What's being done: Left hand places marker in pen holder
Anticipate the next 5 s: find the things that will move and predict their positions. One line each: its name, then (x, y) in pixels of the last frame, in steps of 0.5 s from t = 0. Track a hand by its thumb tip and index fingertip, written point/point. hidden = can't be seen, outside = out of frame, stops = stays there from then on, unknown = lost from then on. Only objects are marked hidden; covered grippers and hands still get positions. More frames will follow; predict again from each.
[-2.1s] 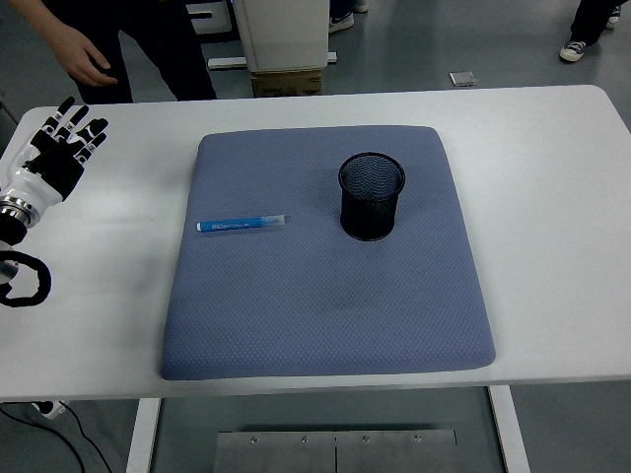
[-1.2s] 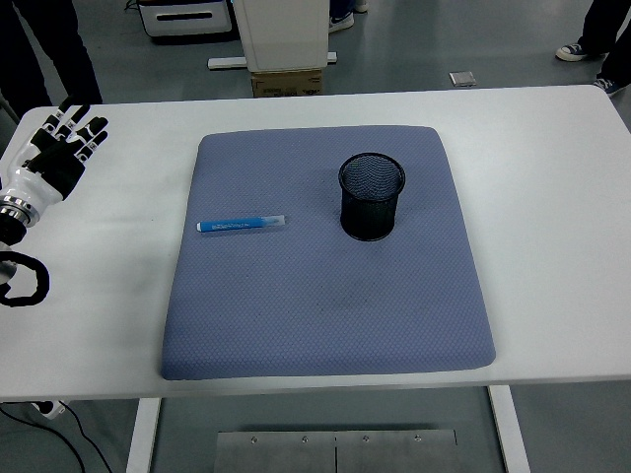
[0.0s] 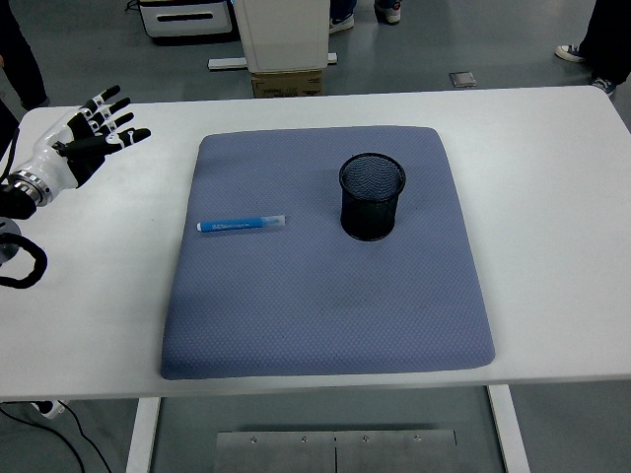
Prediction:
black and white robot hand: (149, 133)/(118, 89) (238, 168)/(229, 96) (255, 203)/(281, 128) (244, 221)/(284, 151) (226, 238)/(268, 174) (231, 255)/(274, 195) (231, 264)/(277, 207) (236, 257)/(270, 225) (237, 250)/(262, 232) (240, 235)/(259, 229) (239, 243)/(267, 226)

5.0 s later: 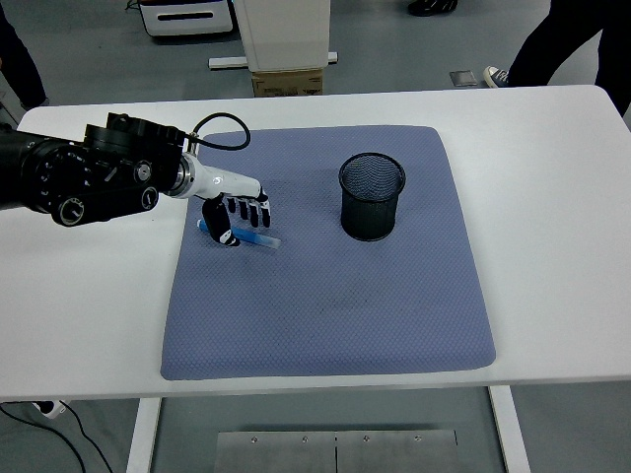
blue marker: (239, 235) (238, 235) (238, 237) (238, 235) (244, 226) (274, 201) (330, 171) (391, 152) (401, 145) (385, 153) (372, 198)
black and white robot hand: (239, 243)/(267, 226) (239, 246)/(268, 232) (243, 245)/(261, 239) (242, 243)/(258, 240) (249, 234)/(266, 228) (282, 208)/(297, 198) (338, 175)/(352, 160) (399, 153)/(412, 134) (408, 143)/(420, 121) (398, 137)/(413, 100) (365, 141)/(371, 59)

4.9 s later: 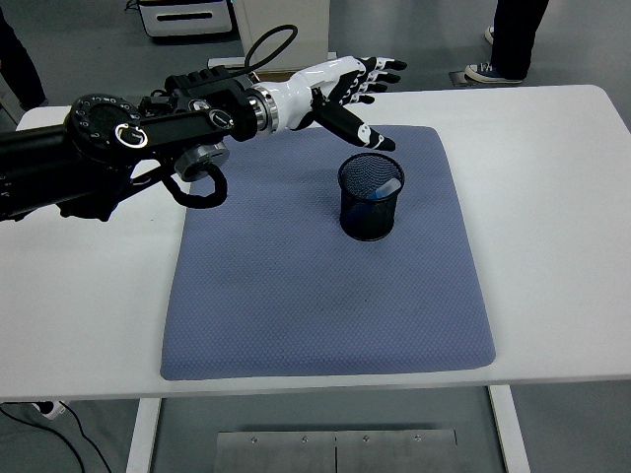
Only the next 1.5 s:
black and white robot hand: (394, 148)/(406, 65) (258, 115)/(242, 39) (188, 119)/(152, 64) (91, 113)/(42, 84)

